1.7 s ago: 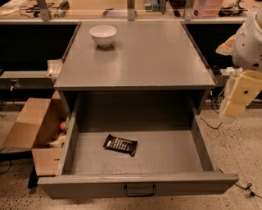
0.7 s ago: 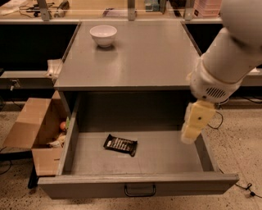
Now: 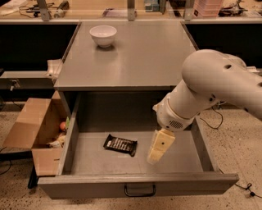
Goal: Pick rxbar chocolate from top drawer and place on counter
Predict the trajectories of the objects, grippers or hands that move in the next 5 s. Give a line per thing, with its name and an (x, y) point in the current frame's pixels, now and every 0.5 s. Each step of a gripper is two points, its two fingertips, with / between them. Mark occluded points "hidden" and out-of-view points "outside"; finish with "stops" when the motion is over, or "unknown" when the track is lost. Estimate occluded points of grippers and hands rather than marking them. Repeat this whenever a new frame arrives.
robot gripper with yellow fingers: (151, 162)/(154, 108) (145, 158)/(148, 105) (133, 154)/(137, 103) (122, 153)/(127, 104) (116, 162)/(124, 115) (114, 164)/(125, 120) (113, 163)/(126, 121) (113, 163)/(127, 123) (113, 163)/(126, 126) (113, 159)/(123, 129) (113, 151)/(118, 136)

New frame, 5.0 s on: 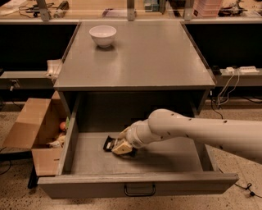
black rxbar chocolate bar: (120, 146) (122, 143) (124, 139) (134, 129) (135, 125) (135, 116) (136, 99) (137, 85) (140, 74) (142, 63) (144, 55)
robot gripper with yellow fingers: (113, 151)/(118, 136) (115, 147)/(120, 133) (117, 143)/(121, 130) (128, 135)/(131, 120) (128, 131)/(131, 116) (128, 123)/(131, 107) (129, 107)/(131, 89) (130, 92)/(132, 74) (132, 81)/(134, 63) (134, 70)/(136, 52) (136, 59)/(140, 43)

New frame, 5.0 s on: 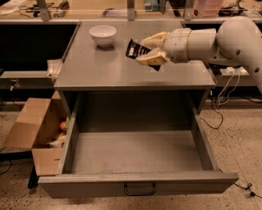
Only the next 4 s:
black rxbar chocolate bar: (144, 55) (143, 55) (141, 55) (140, 55) (141, 56) (142, 59) (146, 56) (147, 54) (144, 61)
robot gripper with yellow fingers: (136, 59)/(140, 43) (135, 58)/(140, 43) (133, 58)/(138, 44) (132, 57)/(138, 44) (133, 58)/(139, 46) (134, 60)/(141, 49) (137, 56)/(144, 46) (140, 52)/(152, 38) (141, 52)/(168, 23)

